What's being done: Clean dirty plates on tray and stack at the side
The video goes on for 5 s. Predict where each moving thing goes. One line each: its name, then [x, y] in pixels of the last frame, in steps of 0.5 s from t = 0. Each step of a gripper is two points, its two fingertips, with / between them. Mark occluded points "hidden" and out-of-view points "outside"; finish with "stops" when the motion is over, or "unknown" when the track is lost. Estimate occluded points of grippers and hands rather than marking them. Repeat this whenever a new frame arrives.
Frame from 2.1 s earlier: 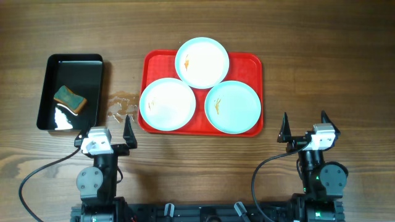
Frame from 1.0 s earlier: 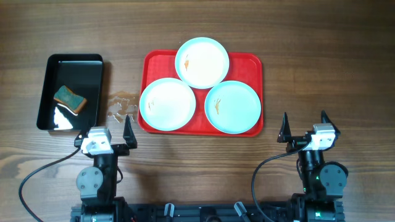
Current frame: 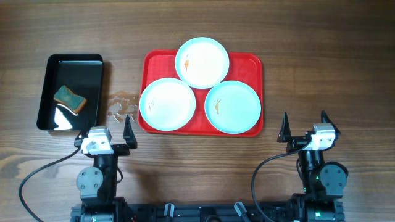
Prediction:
robot's left gripper: [92, 120]/[126, 117] [92, 119]/[126, 117] [152, 125]/[171, 151] [103, 103]/[134, 103] [80, 97]/[109, 79] [51, 102]/[70, 77] [68, 107]/[82, 86] [71, 105]/[80, 93] [71, 102]/[77, 95] [74, 102]/[74, 102] [64, 93]/[64, 93]

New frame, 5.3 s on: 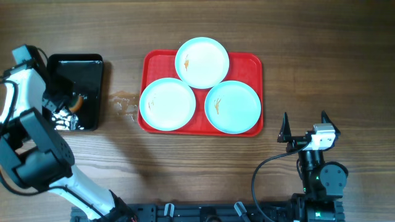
green and orange sponge: [72, 101] [73, 104] [74, 108] [75, 110] [76, 110] [71, 99] [71, 95] [72, 98] [67, 88] [60, 78] [53, 67]
robot's left gripper: [71, 99]/[71, 99] [70, 107]/[76, 99] [67, 112]/[79, 97] [70, 114]/[80, 101] [74, 107]/[75, 107] [68, 98]/[68, 98] [67, 91]/[67, 91] [69, 94]/[69, 94] [62, 85]/[62, 85] [49, 74]/[49, 74] [33, 54]/[33, 54]

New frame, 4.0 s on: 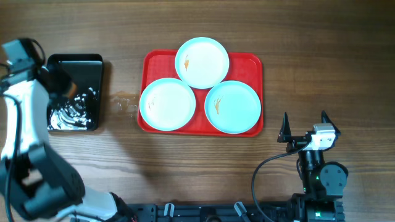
green and orange sponge: [67, 88] [60, 78] [53, 67] [50, 59] [59, 59] [62, 59] [56, 61] stops
robot's left gripper: [62, 85]/[62, 85] [49, 74]/[49, 74] [33, 54]/[33, 54] [57, 64]/[57, 64] [65, 60]/[65, 60] [65, 61]/[65, 61] [59, 64]/[59, 63] stops

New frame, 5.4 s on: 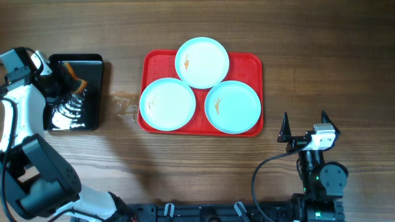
green and orange sponge: [72, 79] [68, 79] [66, 80] [66, 83] [63, 84] [83, 73] [143, 77] [179, 108] [178, 107] [171, 103] [171, 103]
robot's left gripper: [72, 80]/[72, 80] [68, 80]/[68, 80] [51, 65]/[51, 65] [50, 61]/[50, 61] [58, 54]/[58, 54] [63, 48]/[63, 48] [159, 81]/[159, 81] [177, 109]/[177, 109] [176, 108]/[176, 108] [168, 104]/[168, 103] [168, 104]/[168, 104]
robot's right gripper: [286, 113]/[321, 111] [286, 113]/[321, 111] [286, 113]/[321, 111] [286, 113]/[321, 111] [286, 113]/[321, 111] [286, 113]/[321, 111] [286, 113]/[321, 111] [287, 112]/[323, 110] [279, 121]/[308, 100] [242, 59]/[251, 47] [195, 70]/[221, 65]

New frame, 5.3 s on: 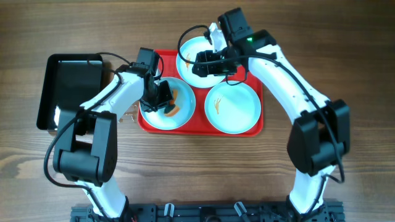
green and orange sponge: [171, 103] [171, 103] [171, 103] [172, 102] [174, 102] [177, 101] [168, 106] [155, 102] [166, 96] [166, 100] [152, 103]
robot's left gripper: [168, 104]/[168, 104] [168, 104]/[168, 104] [168, 104]/[168, 104] [166, 103]/[176, 99] [170, 101]/[175, 99] [176, 100]/[176, 100] [164, 106]/[164, 106] [145, 97]/[145, 97] [165, 95]/[165, 95] [165, 98]/[165, 98] [143, 100]/[143, 100]
robot's right gripper: [193, 72]/[209, 71] [186, 89]/[197, 87] [191, 94]/[201, 93] [193, 98]/[197, 98] [193, 99]/[195, 98] stops

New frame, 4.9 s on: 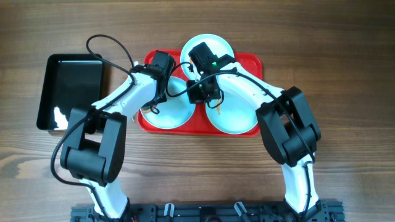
green and orange sponge: [150, 104] [162, 102] [155, 110] [155, 99] [151, 98] [150, 97] [150, 97] [150, 98] [152, 97] stops
light blue plate: [167, 102] [170, 104] [170, 104] [173, 94] [200, 76] [198, 70] [204, 74] [256, 46] [286, 56] [299, 69] [299, 69]
robot's left gripper: [144, 100]/[144, 100] [159, 101]/[159, 101] [148, 114]/[148, 114] [150, 95]/[150, 95] [144, 94]/[144, 94] [145, 94]/[145, 94] [145, 94]/[145, 94] [145, 94]/[145, 94] [148, 93]/[148, 93] stops
robot's right gripper: [194, 100]/[194, 100] [195, 100]/[195, 100] [195, 100]/[195, 100] [199, 87]/[199, 87] [228, 60]/[228, 60] [218, 55]/[218, 55] [217, 63]/[217, 63] [278, 50]/[278, 51] [318, 76]/[318, 76] [302, 73]/[314, 88] [224, 49]/[252, 50]

